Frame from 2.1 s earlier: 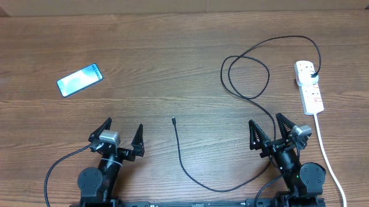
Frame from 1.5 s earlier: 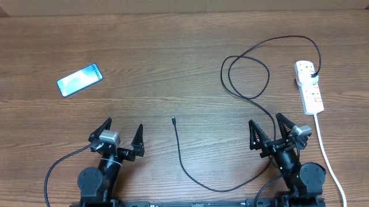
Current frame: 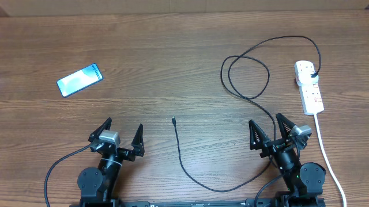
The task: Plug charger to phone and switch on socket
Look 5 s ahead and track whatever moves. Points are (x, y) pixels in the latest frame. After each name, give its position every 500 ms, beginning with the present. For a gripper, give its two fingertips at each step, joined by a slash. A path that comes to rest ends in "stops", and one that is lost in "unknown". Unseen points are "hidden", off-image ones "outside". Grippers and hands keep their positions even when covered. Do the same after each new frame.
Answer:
robot's left gripper: (111, 120)/(140, 125) (114, 124)/(142, 127) (103, 114)/(133, 114) (92, 100)/(124, 102) (93, 94)/(123, 100) (64, 88)/(94, 94) (69, 70)/(92, 82) (73, 69)/(94, 81) (72, 72)/(93, 84) (75, 73)/(95, 85) (76, 74)/(96, 85)

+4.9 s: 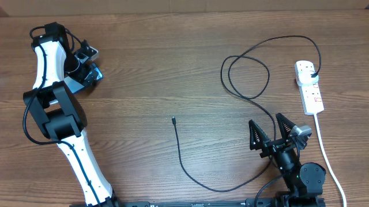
blue-screen smartphone: (80, 80) (87, 81) (119, 81) (152, 84) (160, 87) stops
robot's left gripper: (76, 74)/(95, 85) (88, 71)/(102, 82) (125, 66)/(136, 79) (161, 75)/(168, 90) (161, 76)/(171, 96) (157, 68)/(175, 84) (145, 59)/(173, 51) (161, 80)/(180, 59) (167, 97)/(181, 76) (170, 102)/(175, 80) (168, 96)/(166, 74)

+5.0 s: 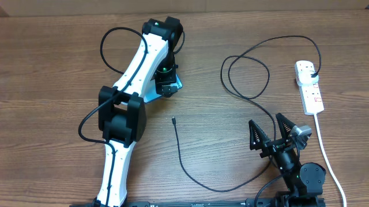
blue-screen smartphone: (160, 87) (160, 87) (160, 87) (160, 87) (160, 88) (160, 88) (157, 87) (159, 84) (161, 81) (163, 78) (164, 79)
robot's left gripper: (168, 96)/(166, 74) (165, 97)/(162, 75) (163, 100)/(160, 78) (162, 98)/(159, 75) (161, 100)/(158, 78) (160, 98)/(158, 79) (156, 96)/(158, 79) (150, 84)/(162, 71) (148, 76)/(165, 72) (154, 78)/(172, 80) (152, 79)/(176, 82)

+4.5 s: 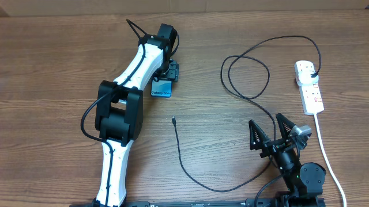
blue-screen smartphone: (163, 78) (164, 79) (165, 80) (165, 80) (166, 80) (165, 84) (165, 88) (167, 94) (155, 97) (156, 95) (162, 92)
robot's left gripper: (154, 78)/(172, 80) (152, 79)/(176, 82) (152, 83)/(176, 85) (153, 82)/(176, 84) (157, 82)/(175, 84) (156, 85)/(174, 87) (156, 94)/(174, 94) (160, 97)/(178, 95) (151, 104)/(167, 94) (152, 103)/(166, 89) (159, 98)/(171, 82)

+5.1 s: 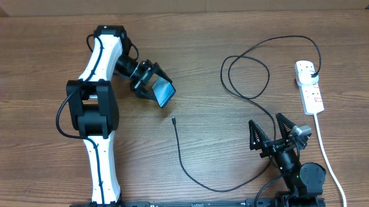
blue-screen smartphone: (161, 91) (155, 98) (151, 102) (155, 101) (158, 98) (156, 95) (157, 92) (159, 91) (160, 89) stops
robot's left gripper: (159, 98)/(170, 82) (151, 98)/(164, 82) (149, 110)/(163, 94) (151, 109)/(164, 92) (155, 107)/(166, 88) (151, 104)/(163, 86) (157, 101)/(169, 84) (157, 100)/(168, 83) (156, 96)/(167, 78) stops
robot's right gripper: (252, 121)/(277, 115) (252, 121)/(277, 115) (252, 121)/(277, 115) (249, 124)/(260, 122) (241, 133)/(248, 128) (236, 137)/(243, 131) (213, 114)/(227, 116) (174, 94)/(193, 97) (165, 94)/(181, 95) (159, 86)/(172, 87) (162, 85)/(170, 86)

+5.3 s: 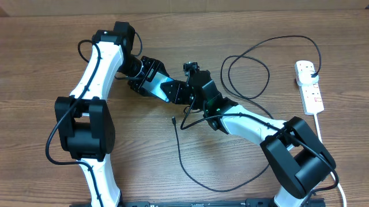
blue-screen smartphone: (160, 87) (160, 89) (157, 91) (162, 86) (178, 83) (176, 71) (173, 65) (168, 68) (163, 70) (160, 70) (159, 70)
robot's left gripper: (157, 94)/(167, 77) (156, 94)/(166, 77) (156, 94)/(166, 76) (152, 95)/(169, 74) (133, 88)/(158, 72) (134, 105)/(157, 92) (152, 87)/(160, 70) (166, 73)/(164, 57) (167, 68)/(163, 56) (167, 68)/(164, 60) (166, 67)/(166, 66)
robot's right gripper: (163, 85)/(169, 86) (163, 89)/(166, 89) (163, 92)/(163, 92) (170, 87)/(170, 87) (185, 85)/(185, 85) (188, 76)/(188, 76) (183, 66)/(183, 66) (176, 71)/(176, 71) (170, 75)/(170, 75) (169, 76)/(169, 76) (166, 75)/(168, 79)

